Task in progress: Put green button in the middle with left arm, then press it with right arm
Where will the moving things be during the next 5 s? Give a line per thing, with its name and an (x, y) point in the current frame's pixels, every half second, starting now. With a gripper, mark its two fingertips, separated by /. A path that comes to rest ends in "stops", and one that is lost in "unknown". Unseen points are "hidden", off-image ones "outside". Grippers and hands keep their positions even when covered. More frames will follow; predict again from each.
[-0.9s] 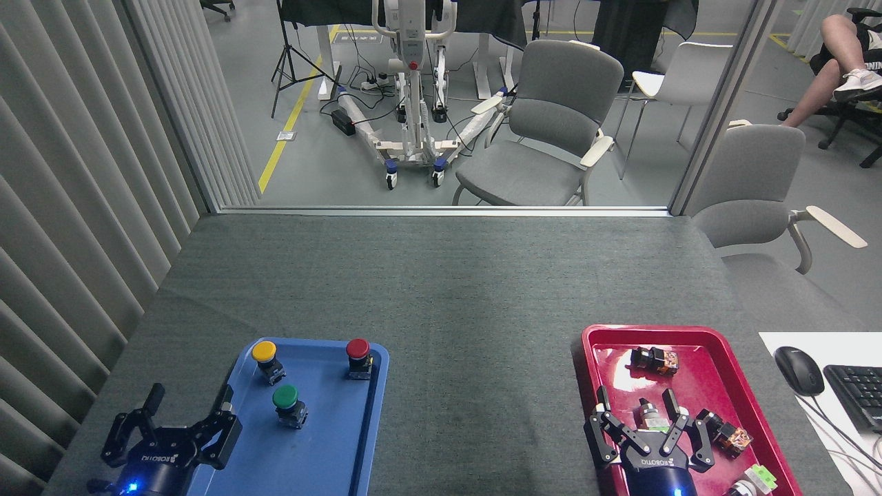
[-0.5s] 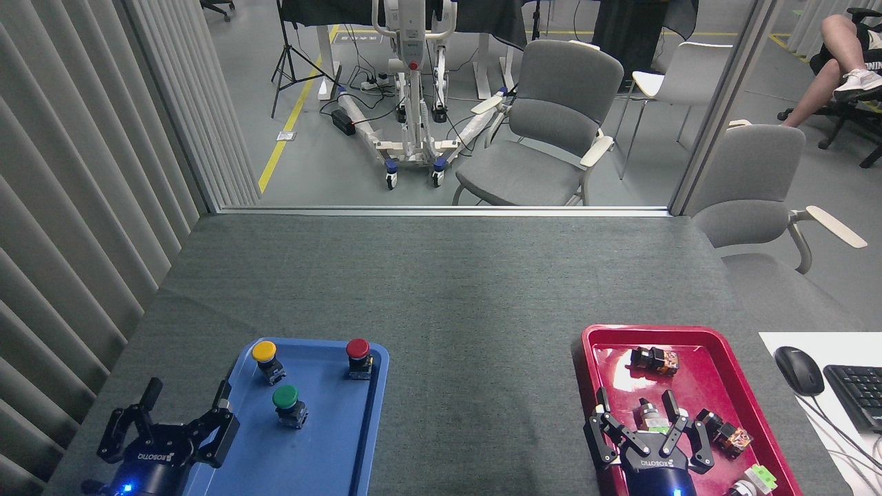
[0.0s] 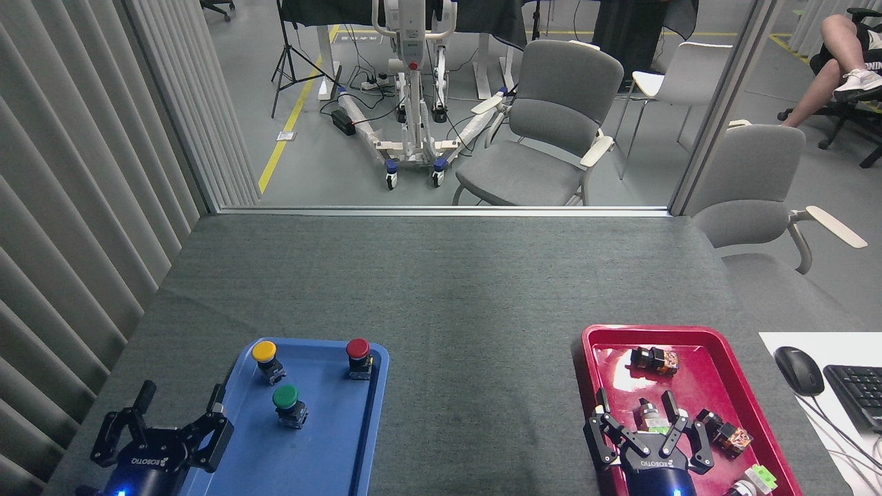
green push button: (289, 406) (289, 406) (289, 406) (289, 406) (289, 406) (287, 405) (322, 393) (419, 412) (472, 431) (481, 432) (484, 433)
robot's left gripper: (153, 378)/(217, 381) (164, 379)/(228, 383) (165, 380)/(228, 385) (199, 400)/(255, 411) (235, 402)/(286, 409) (264, 394)/(303, 401) (307, 387)/(307, 387) (454, 412)/(454, 412) (463, 416)/(502, 444) (442, 407)/(488, 436) (262, 385)/(318, 403)
robot's right gripper: (663, 390)/(602, 389) (664, 389)/(603, 385) (653, 390)/(592, 388) (647, 395)/(585, 396) (647, 394)/(585, 394) (649, 394)/(587, 395) (650, 397)/(589, 397) (651, 398)/(589, 398) (651, 397)/(589, 397) (627, 387)/(566, 390) (584, 384)/(524, 391)

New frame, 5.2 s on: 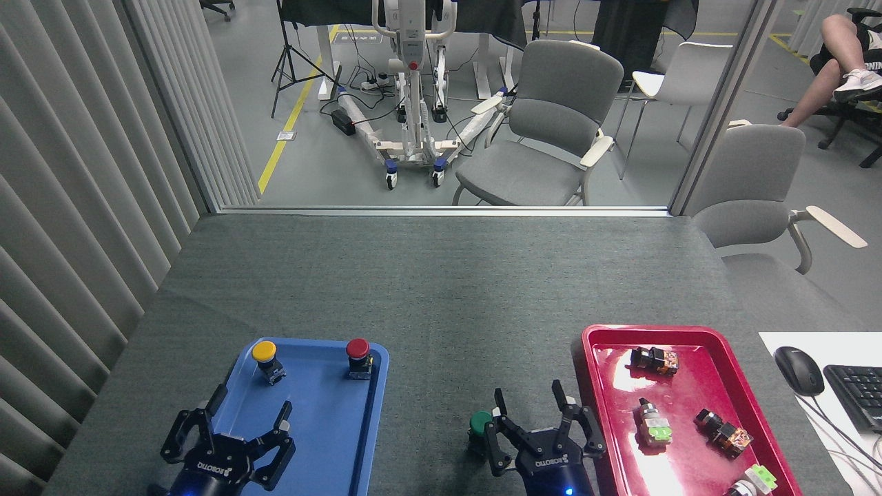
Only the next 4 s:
robot's left gripper: (226, 383)/(286, 398) (208, 377)/(269, 390) (179, 356)/(244, 368) (151, 351)/(214, 357) (151, 350)/(215, 355) (152, 354)/(215, 358) (151, 361)/(215, 362) (169, 367)/(230, 371) (176, 372)/(235, 377)
robot's right gripper: (540, 378)/(508, 383) (488, 387)/(488, 387) (486, 417)/(486, 417) (493, 416)/(493, 416) (544, 360)/(493, 365) (614, 364)/(555, 364) (639, 395)/(580, 393) (651, 405)/(590, 402) (643, 408)/(581, 408)

